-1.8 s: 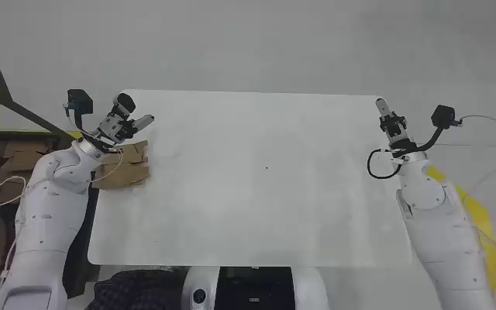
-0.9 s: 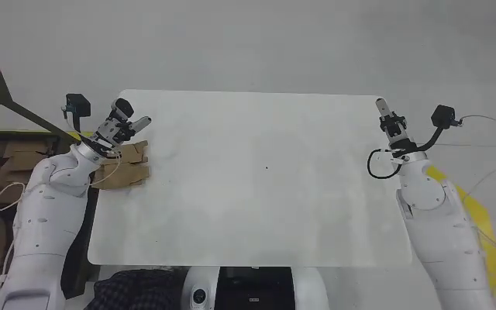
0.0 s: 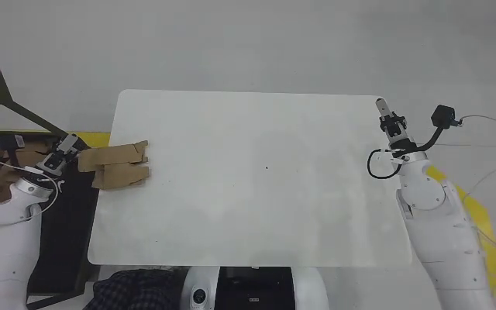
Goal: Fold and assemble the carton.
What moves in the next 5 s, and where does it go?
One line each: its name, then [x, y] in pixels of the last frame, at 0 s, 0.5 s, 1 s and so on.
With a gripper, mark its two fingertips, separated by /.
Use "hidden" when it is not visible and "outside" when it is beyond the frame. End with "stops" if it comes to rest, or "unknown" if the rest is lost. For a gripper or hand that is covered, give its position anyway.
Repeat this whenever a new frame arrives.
brown cardboard carton: [117, 164] [117, 164] [117, 164] [117, 164] [117, 164] [116, 163] [109, 155] [102, 141] [135, 135] [178, 149] [220, 155]
robot's left gripper: [78, 137]/[74, 135] [78, 136]/[74, 134] [62, 153]/[58, 144] [69, 172]/[66, 157] [86, 176]/[81, 157] [95, 167]/[90, 151] [86, 152]/[86, 152] [70, 132]/[70, 132] [112, 116]/[112, 116] [160, 128]/[160, 128] [205, 132]/[205, 132]

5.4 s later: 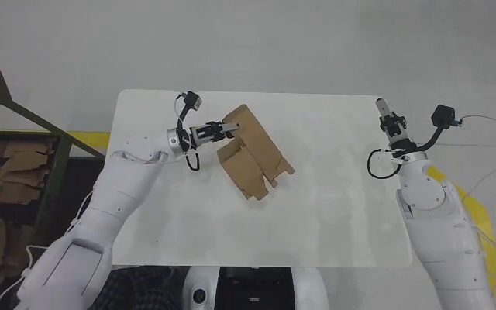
brown cardboard carton: [253, 153] [267, 144] [267, 143] [267, 143] [267, 143] [267, 143] [267, 143] [267, 143] [267, 143] [267, 144] [275, 138]
robot's left gripper: [239, 125]/[239, 125] [252, 115]/[252, 115] stops
robot's right gripper: [378, 100]/[391, 116] [378, 100]/[391, 116] [378, 100]/[391, 116] [378, 100]/[391, 116] [378, 100]/[391, 116] [378, 100]/[391, 116] [350, 115]/[361, 123] [309, 151]/[318, 147] [300, 161]/[301, 158] [293, 152]/[292, 153] [295, 153]/[295, 153]

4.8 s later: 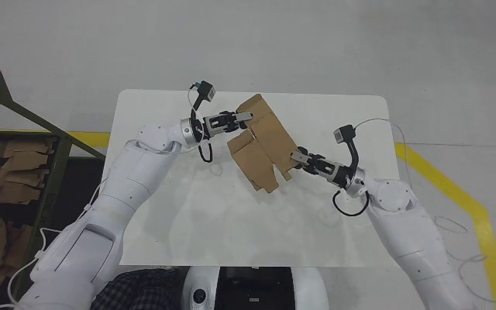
brown cardboard carton: [266, 144] [285, 132] [287, 125] [286, 123] [288, 124] [285, 134] [282, 136] [279, 133] [277, 141] [275, 158] [274, 174]
robot's left gripper: [252, 115]/[252, 115] [250, 119]/[250, 112] [247, 121]/[246, 111] [247, 121]/[246, 111] [249, 130]/[247, 125] [258, 147]/[249, 137] [267, 150]/[262, 144] [271, 145]/[270, 143] [259, 135]/[259, 135] [256, 157]/[256, 157] [261, 177]/[261, 177]
robot's right gripper: [291, 154]/[291, 154] [307, 147]/[307, 147] [312, 137]/[312, 138] [308, 138]/[308, 138] [307, 140]/[307, 141] [302, 156]/[301, 156] [296, 159]/[296, 159] [295, 157]/[295, 158] [324, 141]/[308, 153] [322, 149]/[305, 163] [320, 154]/[304, 168]

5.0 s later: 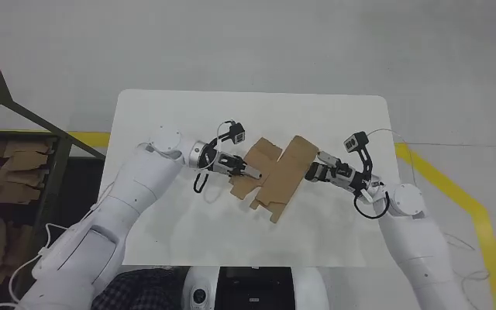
brown cardboard carton: [274, 174] [278, 176] [284, 168] [305, 151] [295, 157] [301, 150] [297, 153] [293, 155] [292, 154] [286, 153] [279, 151]
robot's left gripper: [261, 177]/[261, 177] [266, 179]/[266, 179] [268, 149]/[257, 134] [259, 137]/[241, 121] [259, 142]/[243, 127] [259, 145]/[244, 128] [263, 146]/[251, 130] [264, 145]/[256, 131] [265, 142]/[263, 136] stops
robot's right gripper: [320, 154]/[304, 168] [299, 168]/[294, 175] [301, 170]/[300, 171] [317, 161]/[317, 161] [303, 168]/[303, 168] [309, 161]/[309, 162] [304, 164]/[304, 164] [300, 166]/[300, 166] [298, 166]/[298, 166] [299, 167]/[299, 167] [303, 163]/[303, 167]

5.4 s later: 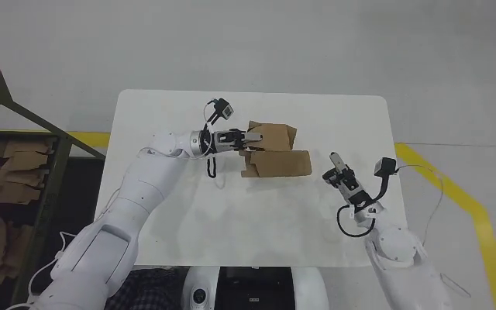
brown cardboard carton: [274, 150] [276, 162] [277, 173] [281, 176] [278, 175] [278, 175] [280, 176] [283, 177] [284, 176] stops
robot's left gripper: [262, 137]/[262, 137] [264, 149]/[264, 149] [267, 157]/[267, 157] [270, 160]/[270, 160] [269, 159]/[269, 159] [269, 159]/[269, 158] [267, 160]/[267, 160] [268, 163]/[268, 163] [268, 163]/[263, 152] [266, 160]/[252, 142] [270, 161]/[257, 143]
robot's right gripper: [333, 154]/[327, 167] [336, 154]/[321, 162] [331, 161]/[309, 167] [310, 161]/[299, 166] [305, 155]/[299, 161] [296, 160]/[291, 165] [291, 162]/[287, 167] [286, 167]/[286, 167] [289, 164]/[289, 164] [287, 164]/[287, 164] [282, 165]/[282, 165]

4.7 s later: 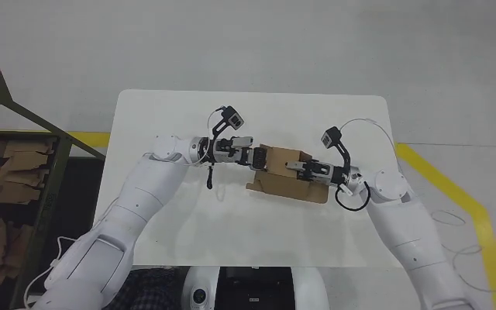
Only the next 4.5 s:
brown cardboard carton: [287, 174] [286, 175] [285, 176] [283, 180] [280, 184] [280, 180] [285, 168] [292, 160] [295, 155] [297, 149]
robot's left gripper: [266, 160]/[251, 140] [272, 161]/[260, 144] [267, 149]/[253, 132] [264, 148]/[252, 133] [268, 150]/[258, 136] [269, 151]/[258, 136] [268, 149]/[256, 134] [269, 152]/[258, 138] [272, 155]/[262, 141] [272, 155]/[262, 140]
robot's right gripper: [285, 164]/[285, 164] [281, 167]/[281, 167] [286, 165]/[286, 165] [284, 171]/[284, 171] [280, 174]/[280, 174] [279, 173]/[279, 173] [287, 159]/[287, 159] [294, 149]/[294, 149] [295, 143]/[294, 143] [299, 136]/[299, 136]

